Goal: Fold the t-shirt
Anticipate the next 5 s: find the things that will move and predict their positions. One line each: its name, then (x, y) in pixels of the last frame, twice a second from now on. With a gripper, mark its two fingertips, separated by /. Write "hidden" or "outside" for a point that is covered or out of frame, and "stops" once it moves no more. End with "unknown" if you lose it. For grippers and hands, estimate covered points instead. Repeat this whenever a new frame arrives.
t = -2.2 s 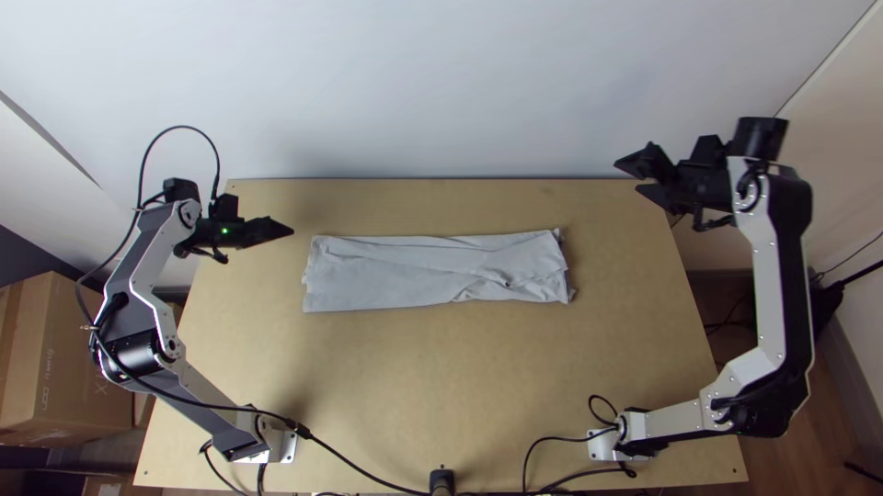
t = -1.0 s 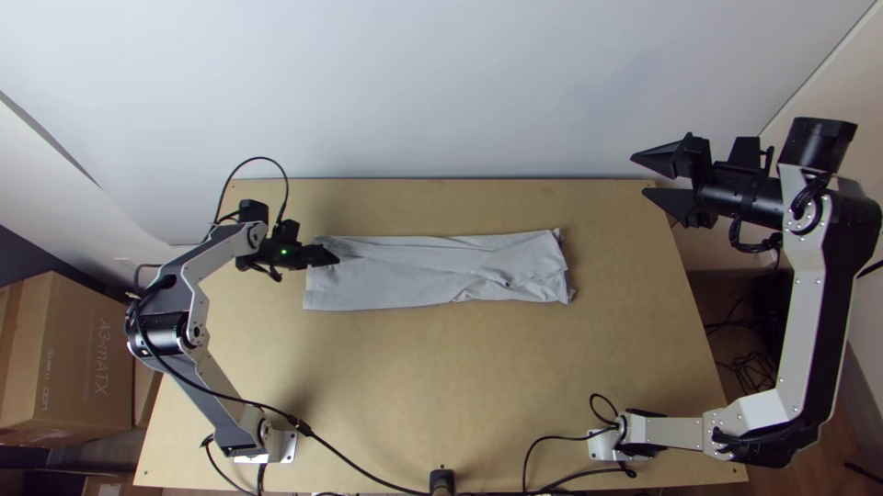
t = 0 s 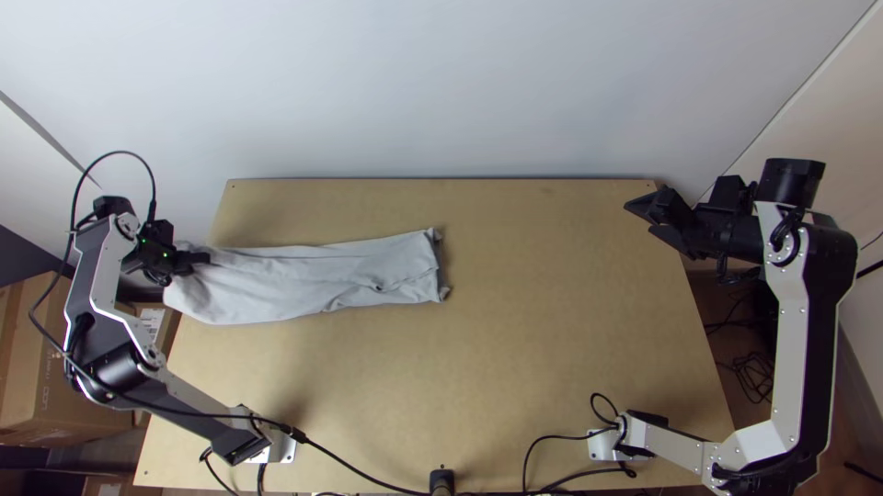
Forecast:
light grey t-shirt: (308, 277) (328, 270) (352, 269) (368, 269) stops
robot's left gripper: (177, 269)/(215, 266) (240, 230)/(281, 245) (311, 222)/(349, 240) (377, 233)/(409, 254) (414, 232)/(447, 250) (332, 152)/(381, 157) (164, 170)/(219, 157) (99, 192)/(156, 174) (116, 184)/(169, 167) (118, 179)/(170, 162) (106, 179)/(159, 162)
robot's right gripper: (622, 201)/(649, 227) (627, 201)/(655, 225) (636, 214)/(665, 237) (627, 240)/(656, 261) (611, 269)/(641, 286) (501, 267)/(538, 267) (380, 267)/(415, 246) (348, 266)/(380, 249) (398, 295)/(432, 285) (414, 251)/(448, 254) (413, 236)/(442, 244)

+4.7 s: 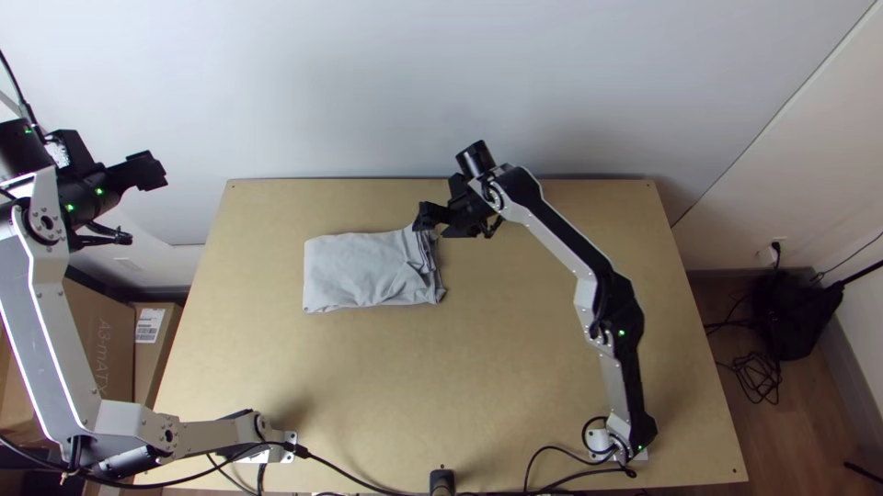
light grey t-shirt: (373, 269) (373, 269) (373, 269) (414, 263) (472, 251) (535, 238) (597, 224) (610, 222) stops
robot's left gripper: (113, 177)/(166, 161) (107, 177)/(159, 160) (103, 167)/(156, 150) (106, 167)/(158, 150) (121, 165)/(171, 149) (129, 159)/(179, 144) (143, 163)/(192, 149) (161, 214)/(211, 204) (158, 286)/(211, 275) (205, 307)/(249, 298) (226, 305)/(268, 300)
robot's right gripper: (410, 228)/(441, 234) (416, 241)/(445, 249) (403, 250)/(431, 257) (427, 253)/(454, 261) (560, 216)/(580, 234) (636, 215)/(653, 238) (689, 215)/(709, 239) (789, 131)/(854, 151) (774, 264)/(856, 280) (706, 279)/(769, 292) (644, 291)/(685, 302)

